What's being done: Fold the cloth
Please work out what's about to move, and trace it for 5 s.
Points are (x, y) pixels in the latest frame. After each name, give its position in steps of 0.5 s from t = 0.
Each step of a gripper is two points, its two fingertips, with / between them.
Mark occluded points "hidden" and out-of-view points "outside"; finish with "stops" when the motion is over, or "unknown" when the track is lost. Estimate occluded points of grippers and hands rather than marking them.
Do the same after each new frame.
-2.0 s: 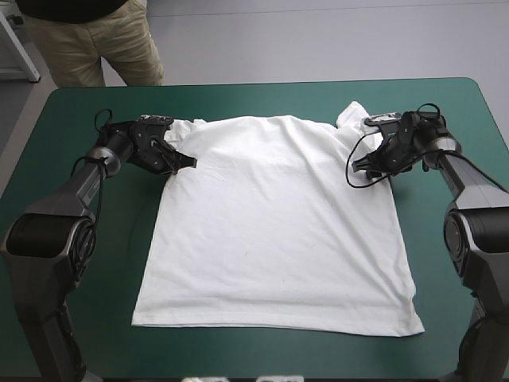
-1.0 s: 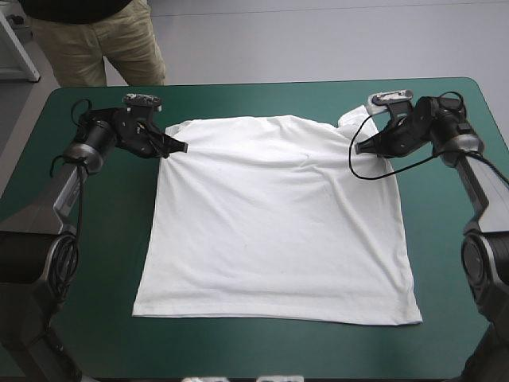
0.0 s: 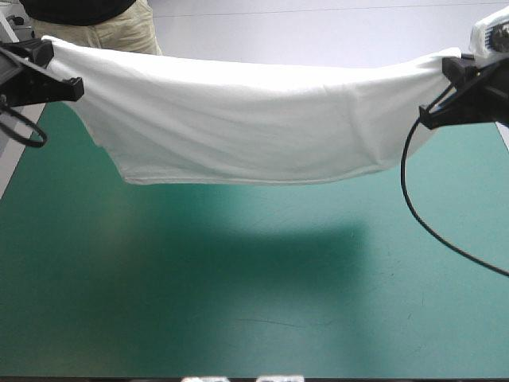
white T-shirt: (251, 119) (253, 111) (255, 104) (258, 97) (259, 130) (260, 164) (264, 196) (267, 213) (268, 217) stops
left gripper: (62, 80)/(59, 84) (84, 82)/(81, 86) (107, 84)/(104, 87) (129, 86)/(126, 89) (135, 144)/(132, 147) (141, 202)/(138, 205) (140, 248)/(137, 250) (139, 268)/(136, 270) (143, 253)/(138, 267) (143, 214)/(131, 235) (144, 205)/(136, 222)
right gripper: (452, 97)/(455, 102) (429, 88)/(432, 93) (406, 80)/(410, 83) (384, 72)/(387, 75) (383, 132)/(386, 135) (382, 193)/(385, 195) (390, 245)/(394, 247) (396, 268)/(399, 270) (396, 251)/(402, 264) (396, 215)/(408, 238) (398, 200)/(412, 224)

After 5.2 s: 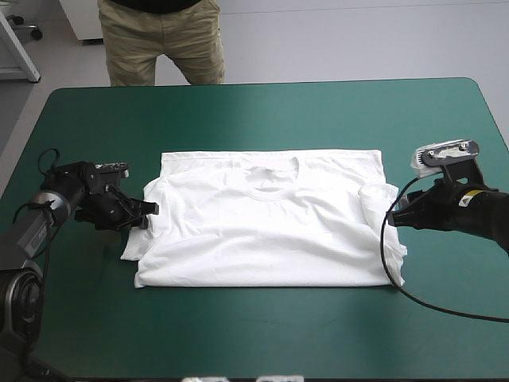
left gripper: (146, 211)/(144, 228) (137, 227)/(134, 230) (167, 216)/(164, 219) (199, 237)/(196, 240) (194, 206)/(185, 221) (181, 175)/(168, 200) (178, 176)/(164, 202) (174, 177)/(161, 203) stops
right gripper: (399, 201)/(413, 224) (399, 201)/(413, 224) (399, 202)/(413, 225) (399, 203)/(413, 226) (410, 197)/(420, 222) (420, 190)/(426, 214) (408, 192)/(414, 207) (395, 193)/(402, 200) (391, 182)/(396, 187) (385, 172)/(390, 175) (344, 194)/(349, 196)

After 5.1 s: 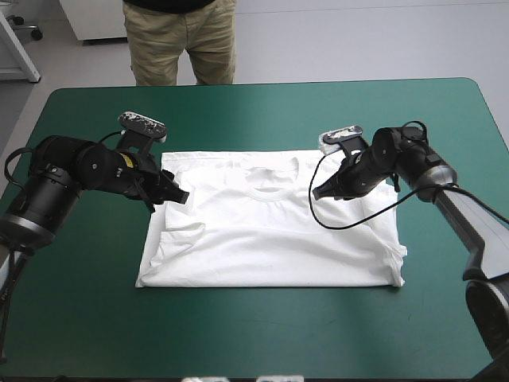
white T-shirt: (272, 220) (272, 220) (272, 220) (272, 220) (272, 220) (272, 220) (272, 220) (274, 222) (278, 225) stops
left gripper: (171, 176)/(157, 202) (169, 177)/(155, 203) (147, 225)/(136, 251) (150, 263)/(143, 285) (157, 278)/(152, 289) (158, 285)/(155, 288) (159, 285)/(156, 288) (159, 285)/(156, 289) (159, 286)/(155, 290) (158, 282)/(155, 285) (155, 252)/(152, 255)
right gripper: (339, 197)/(344, 199) (336, 211)/(344, 215) (369, 202)/(383, 225) (380, 220)/(397, 245) (378, 230)/(395, 255) (388, 247)/(401, 272) (392, 264)/(402, 291) (393, 276)/(401, 297) (396, 287)/(402, 298) (399, 292)/(402, 295) (396, 268)/(400, 271)

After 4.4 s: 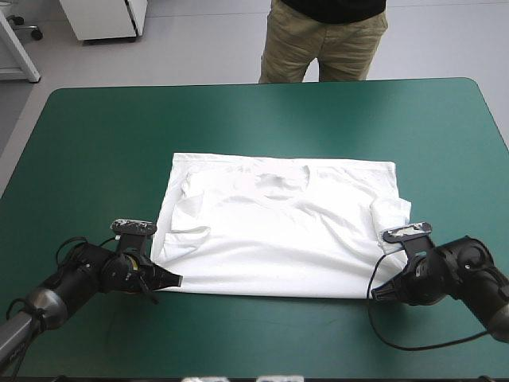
white T-shirt: (281, 228) (279, 225) (278, 221) (283, 212) stops
left gripper: (158, 287)/(155, 290) (155, 257)/(152, 260) (153, 227)/(150, 230) (169, 199)/(166, 201) (177, 191)/(173, 194) (190, 153)/(182, 176) (217, 168)/(207, 189) (244, 199)/(237, 208) (253, 213)/(249, 216) stops
right gripper: (399, 296)/(402, 299) (397, 272)/(400, 275) (394, 247)/(398, 250) (390, 196)/(394, 199) (381, 184)/(386, 187) (410, 149)/(418, 174) (435, 191)/(441, 216) (442, 208)/(447, 231) (431, 212)/(435, 230) (415, 214)/(418, 226) (399, 216)/(400, 223)

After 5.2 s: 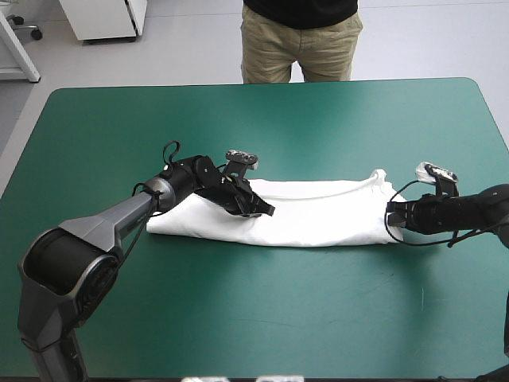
white T-shirt: (281, 211) (277, 210) (271, 212) (259, 212) (231, 210) (218, 211) stops
left gripper: (254, 213)/(250, 216) (253, 209)/(249, 213) (252, 203)/(248, 207) (210, 187)/(205, 194) (105, 144)/(97, 161) (81, 135)/(73, 154) (82, 134)/(74, 153) (83, 134)/(75, 153) (85, 133)/(77, 151) (89, 131)/(81, 150) (89, 131)/(81, 150)
right gripper: (394, 217)/(394, 222) (387, 207)/(389, 212) (377, 205)/(379, 209) (333, 206)/(336, 210) (225, 202)/(228, 205) (179, 225)/(183, 228) (157, 205)/(170, 219) (242, 177)/(255, 198) (270, 187)/(279, 206) (276, 208)/(280, 222) (271, 210)/(273, 215)

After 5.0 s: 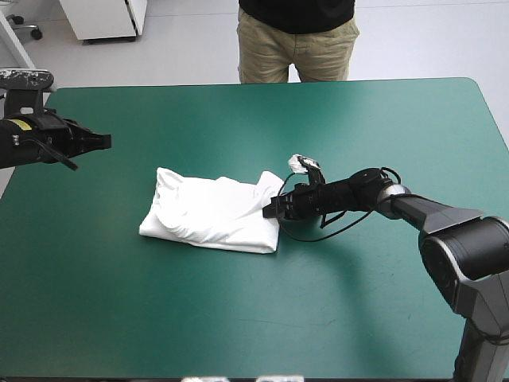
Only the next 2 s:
white T-shirt: (216, 213) (303, 200) (364, 199) (424, 197) (463, 197)
right gripper: (270, 210)/(272, 215) (353, 190)/(355, 194) (378, 178)/(382, 195) (401, 167)/(408, 196) (416, 160)/(425, 197)

